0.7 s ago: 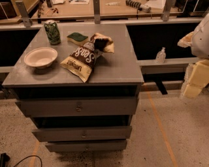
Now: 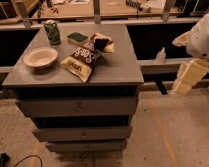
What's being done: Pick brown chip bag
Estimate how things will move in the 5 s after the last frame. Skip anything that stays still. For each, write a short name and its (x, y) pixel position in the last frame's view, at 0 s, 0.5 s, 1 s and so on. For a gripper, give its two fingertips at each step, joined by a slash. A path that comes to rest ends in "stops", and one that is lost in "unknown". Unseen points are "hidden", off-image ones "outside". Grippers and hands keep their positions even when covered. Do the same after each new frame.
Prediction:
brown chip bag: (87, 56) (87, 56) (87, 56) (87, 56) (87, 56) (87, 56) (86, 56) (80, 59) (82, 59) (91, 54) (103, 40)
robot gripper: (173, 95)/(173, 43) (141, 80)/(145, 31) (109, 68)/(117, 18) (98, 63)/(102, 11) (92, 66)/(92, 15) (89, 70)/(87, 24) (87, 72)/(85, 33) (80, 64)/(77, 48) (82, 59)/(81, 50) (89, 51)/(88, 45) (97, 35)/(97, 28)

